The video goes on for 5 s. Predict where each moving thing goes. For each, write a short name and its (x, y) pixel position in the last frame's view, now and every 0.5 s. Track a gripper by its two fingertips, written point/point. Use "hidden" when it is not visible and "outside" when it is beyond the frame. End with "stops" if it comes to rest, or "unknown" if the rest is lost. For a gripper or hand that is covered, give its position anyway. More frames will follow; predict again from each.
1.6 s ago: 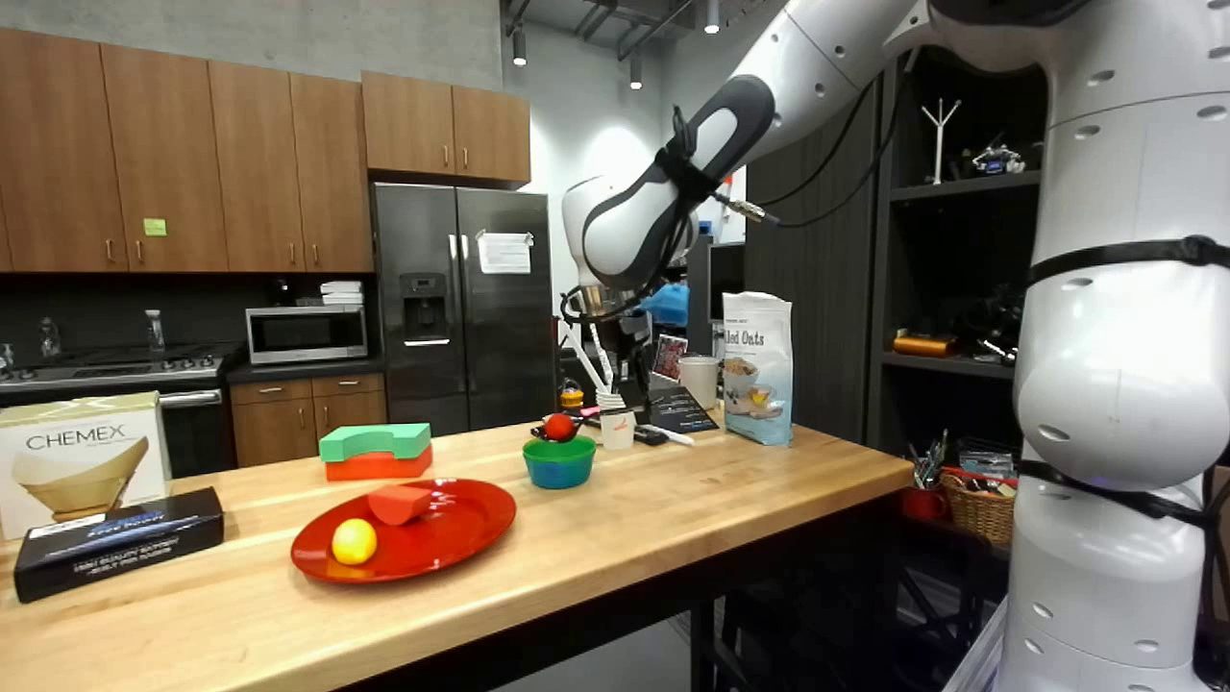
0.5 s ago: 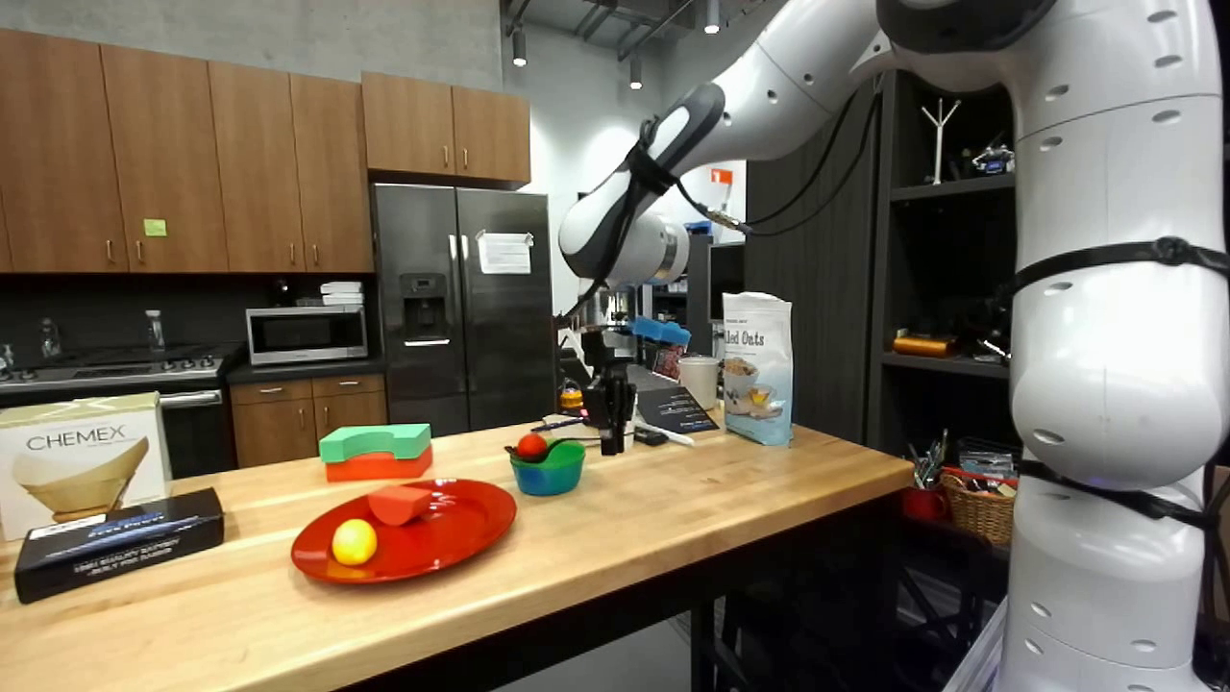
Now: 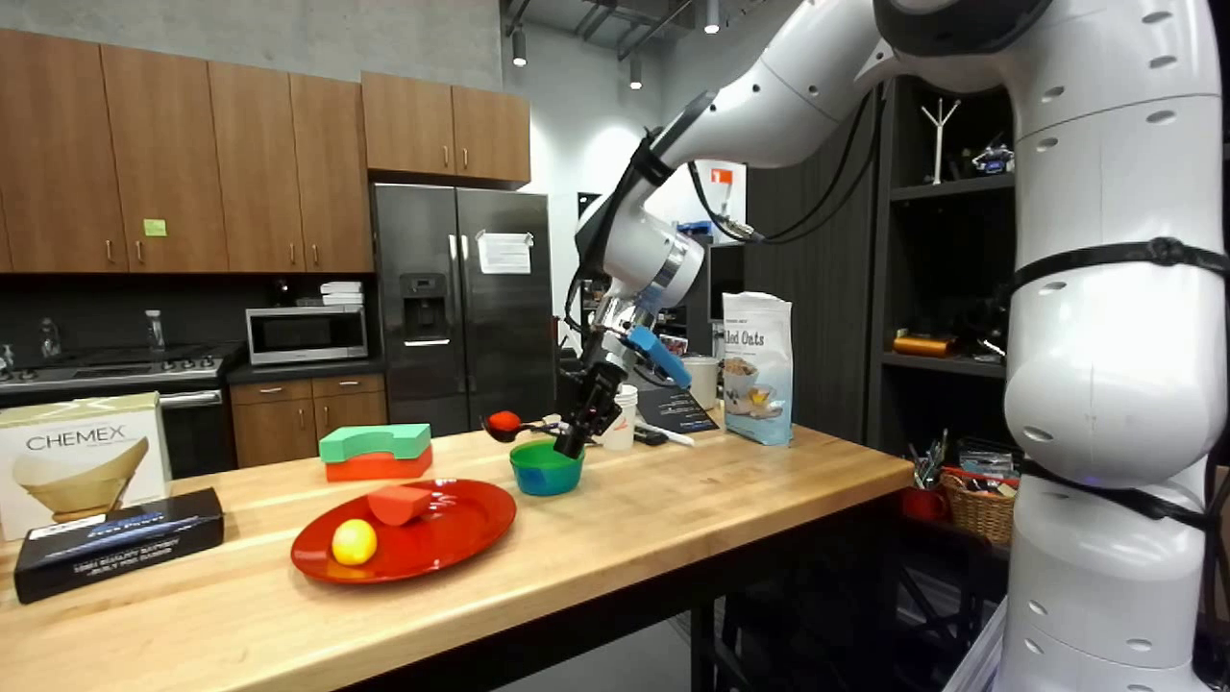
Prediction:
red toy strawberry: (504, 423) (524, 446) (539, 464) (532, 458) stops
black slotted spoon: (529, 431) (519, 413) (511, 399) (513, 433) (519, 445) (525, 448) (508, 453) (490, 458) (461, 468) (429, 479) (401, 490)
gripper: (570, 460)/(560, 455) (541, 447)/(533, 438) (536, 436)/(529, 427) (566, 467)/(559, 464) (599, 465)/(595, 468) (597, 438)/(599, 445) (593, 423)/(597, 431) (569, 442)/(573, 450) (541, 459)/(545, 465) (513, 480)/(517, 484) (498, 505)/(500, 506)

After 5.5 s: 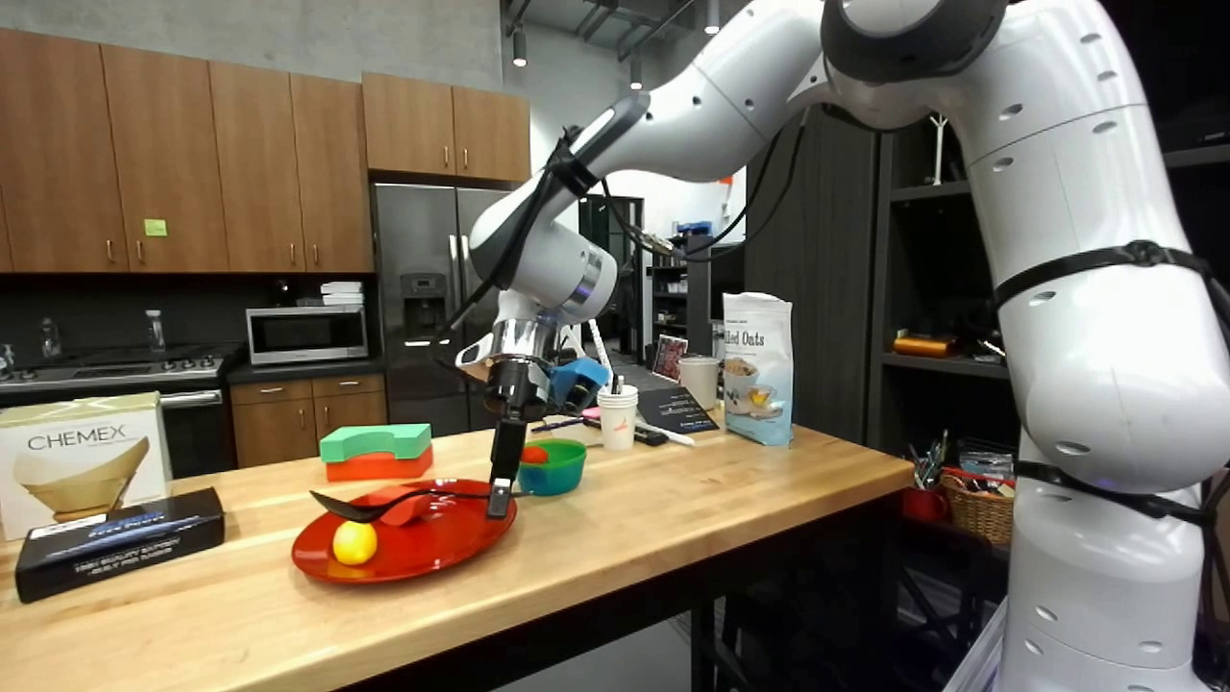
black slotted spoon: (400, 502) (411, 521) (422, 540) (430, 555) (399, 518) (367, 481) (393, 498) (411, 511) (412, 518) (411, 525) (410, 529)
gripper: (495, 521)/(496, 519) (508, 522)/(509, 518) (516, 522)/(519, 517) (520, 529)/(522, 526) (447, 488)/(449, 483) (465, 470)/(467, 462) (499, 482)/(501, 474) (522, 485)/(524, 477) (506, 492)/(508, 489) (507, 510)/(508, 507) (505, 516)/(505, 514)

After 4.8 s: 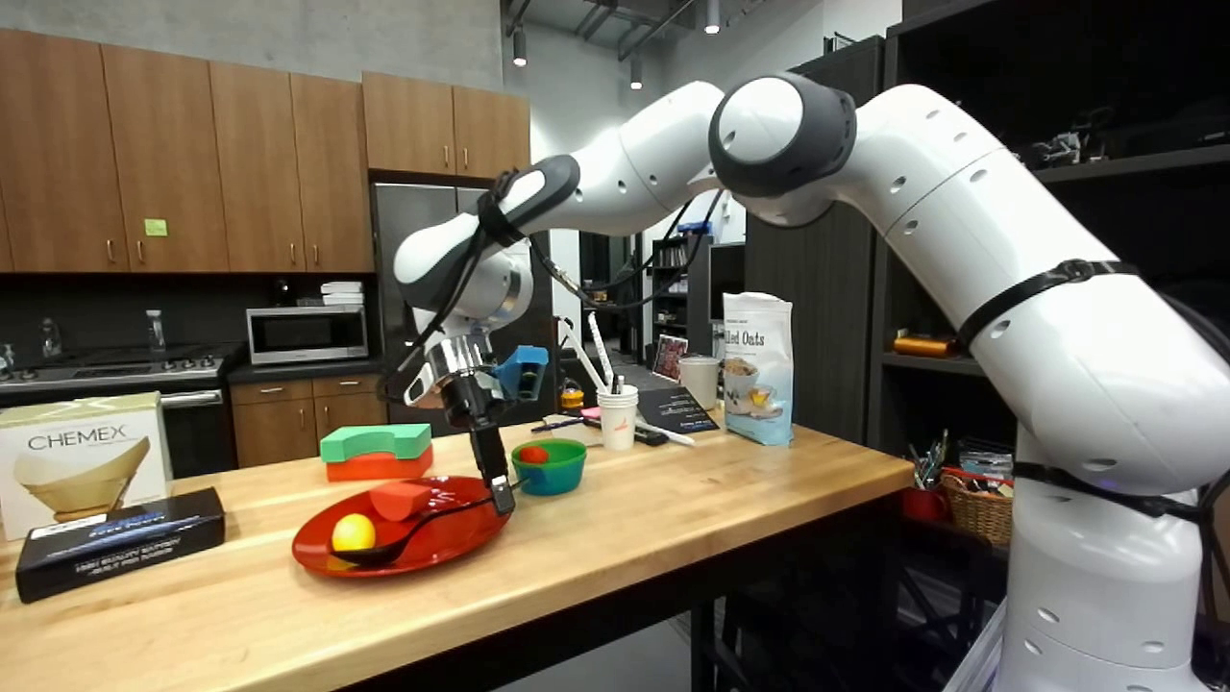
black slotted spoon: (413, 529) (409, 525) (417, 508) (420, 499) (385, 502) (370, 506) (434, 507) (468, 496) (461, 477) (436, 471) (438, 484)
red plate: (404, 529) (405, 527) (413, 516) (419, 513) (419, 513) (423, 514) (445, 518) stops
yellow toy lemon: (354, 536) (358, 529) (371, 509) (394, 490) (394, 490) (397, 492) (413, 499) (420, 499) (412, 486) (371, 489) (344, 500)
small red foam block: (400, 500) (401, 498) (404, 489) (425, 475) (426, 476) (430, 478) (448, 484) stops
gripper: (508, 514)/(509, 511) (491, 520)/(491, 520) (491, 507)/(492, 509) (510, 483)/(512, 489) (457, 511)/(456, 517) (449, 532)/(444, 534) (518, 527)/(513, 528) (555, 483)/(555, 487) (534, 446)/(537, 452) (510, 448)/(513, 456) (508, 468)/(509, 475)

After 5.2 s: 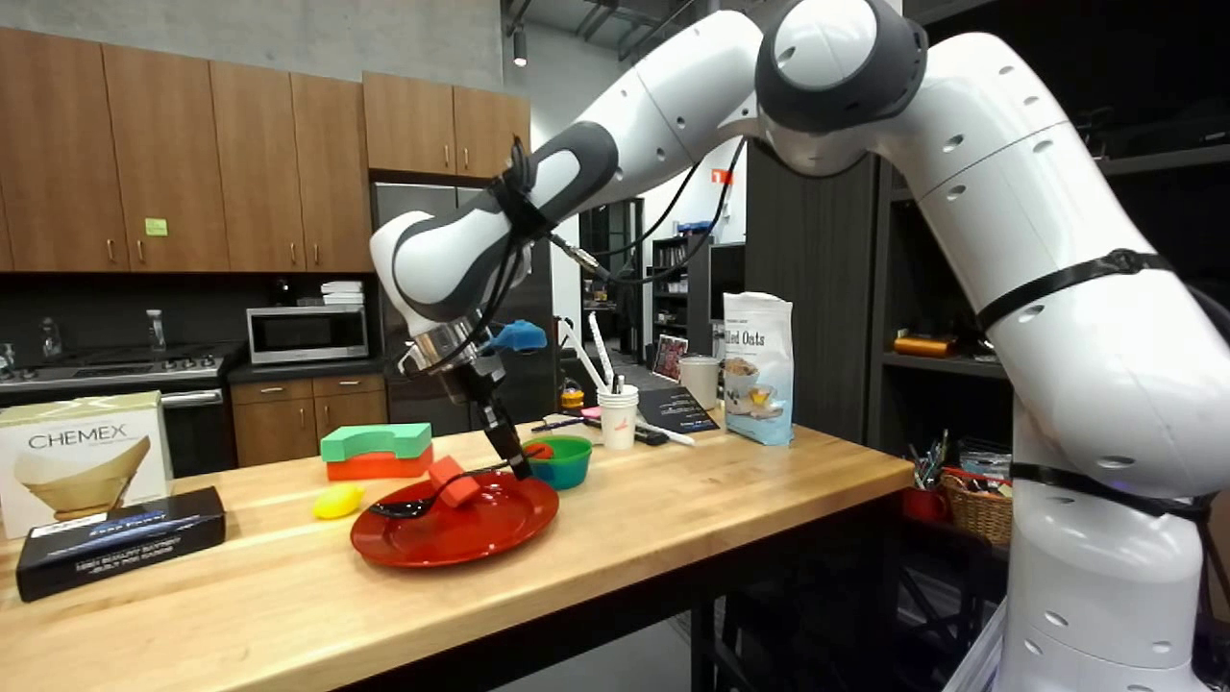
black slotted spoon: (442, 490) (481, 476) (497, 483) (498, 497) (491, 496) (488, 493) (497, 479) (509, 472) (546, 437) (576, 425) (584, 409)
gripper: (524, 471)/(526, 477) (563, 448)/(565, 452) (576, 455)/(577, 460) (581, 471)/(582, 477) (570, 484)/(571, 491) (567, 488)/(567, 495) (573, 471)/(573, 479) (582, 467)/(583, 474) (624, 428)/(625, 436) (652, 417)/(652, 425) (655, 395)/(656, 405)

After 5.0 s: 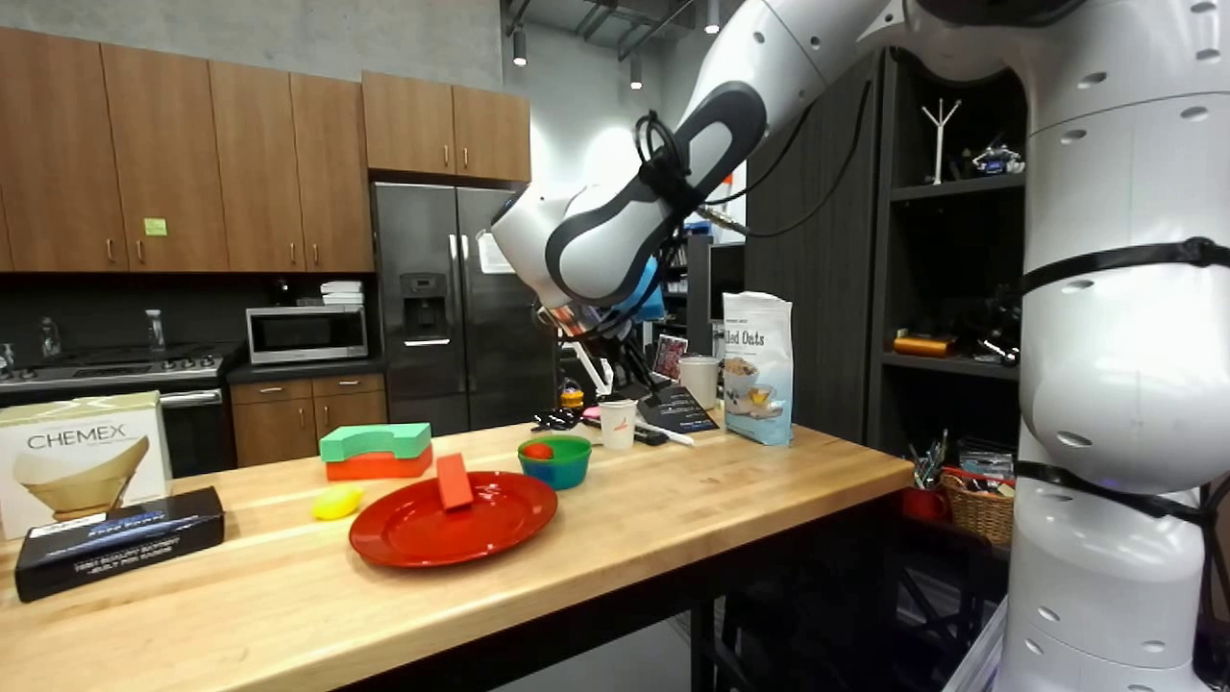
black slotted spoon: (584, 409) (587, 411) (582, 413) (576, 412) (579, 407) (584, 404) (588, 406) (586, 418) (585, 426) (583, 430) (594, 435)
gripper: (655, 395)/(656, 405) (654, 387)/(657, 398) (641, 380)/(646, 391) (634, 374)/(639, 385) (636, 374)/(640, 384) (649, 362)/(654, 373) (647, 368)/(652, 379) (630, 382)/(637, 393) (631, 380)/(640, 389) (621, 393)/(629, 402) (640, 407)/(648, 413)

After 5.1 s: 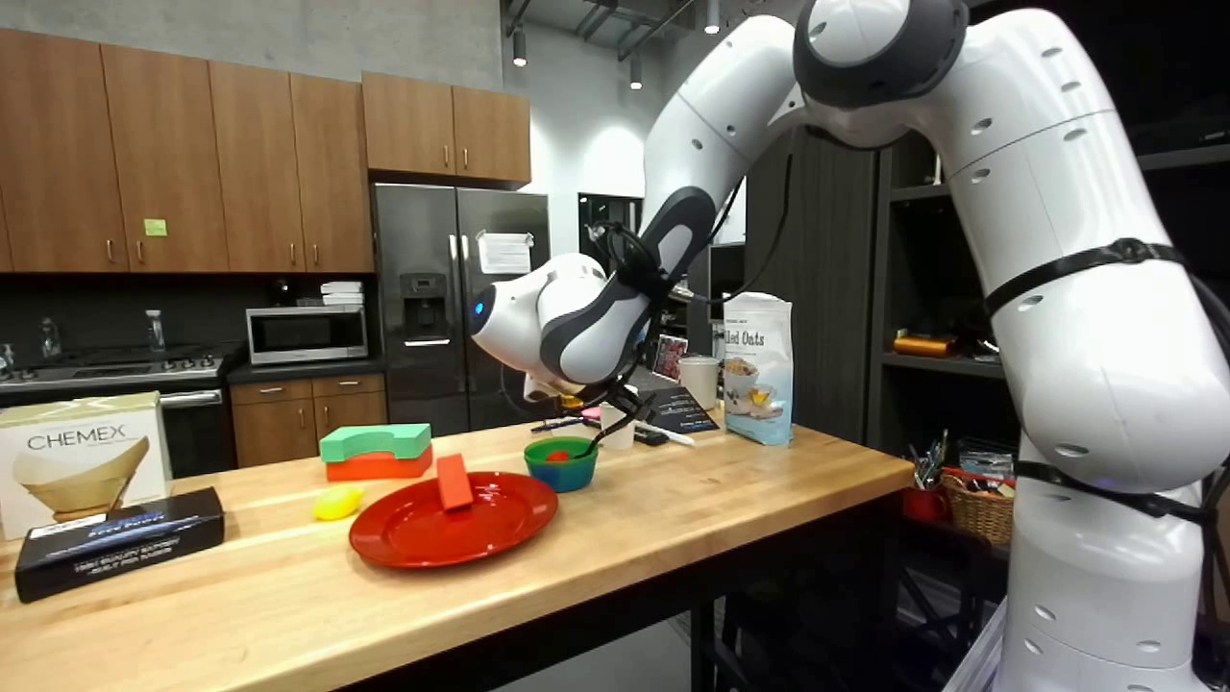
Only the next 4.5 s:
red toy strawberry: (559, 459) (558, 439) (558, 418) (551, 401) (528, 408) (510, 437) (508, 472) (500, 485) (485, 475) (470, 464)
black slotted spoon: (598, 436) (592, 424) (586, 411) (578, 398) (557, 404) (541, 429) (538, 459) (529, 469) (515, 456) (501, 443)
gripper: (644, 410)/(652, 416) (644, 421)/(650, 427) (647, 397)/(653, 403) (646, 365)/(651, 372) (622, 375)/(628, 383) (600, 395)/(607, 402) (600, 423)/(608, 430) (603, 454)/(611, 461) (592, 446)/(598, 453) (557, 407)/(565, 415)

